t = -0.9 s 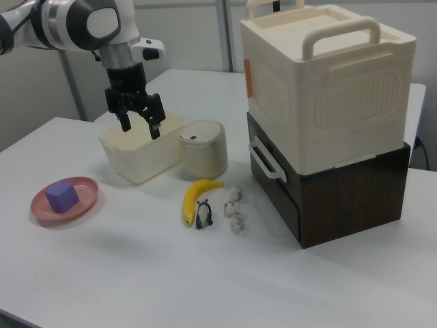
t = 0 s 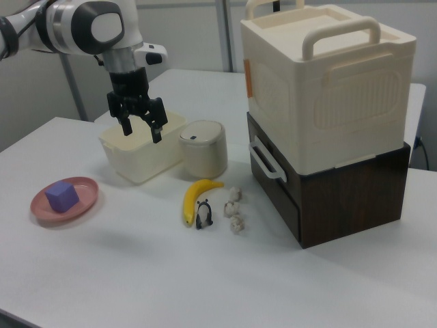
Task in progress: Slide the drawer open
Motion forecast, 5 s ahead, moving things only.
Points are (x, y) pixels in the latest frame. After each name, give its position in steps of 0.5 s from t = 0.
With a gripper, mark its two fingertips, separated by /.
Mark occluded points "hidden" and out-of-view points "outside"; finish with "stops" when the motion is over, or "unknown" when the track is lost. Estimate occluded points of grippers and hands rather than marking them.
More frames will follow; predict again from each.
wooden drawer with white handle: (315, 160) (315, 160) (315, 160) (315, 160) (315, 160) (315, 160) (315, 160) (315, 160) (314, 160) (312, 161) (303, 164)
gripper: (158, 141)/(130, 135) (157, 142)/(130, 136) (166, 148)/(139, 141) (181, 170)/(153, 164) (201, 170)/(173, 167) (237, 141)/(204, 149) (253, 148)/(224, 159) (260, 155)/(239, 165) (264, 157)/(251, 165) (258, 158)/(254, 161) (252, 160)/(248, 163)

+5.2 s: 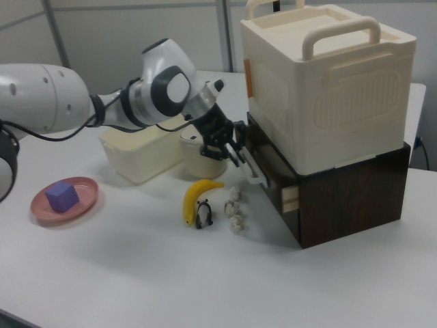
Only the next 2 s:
wooden drawer with white handle: (298, 165) (275, 171) (252, 177) (247, 178) (247, 178)
gripper: (244, 162)/(240, 165) (213, 166)/(209, 168) (191, 172)/(186, 175) (182, 161)/(150, 170) (144, 151)/(115, 153)

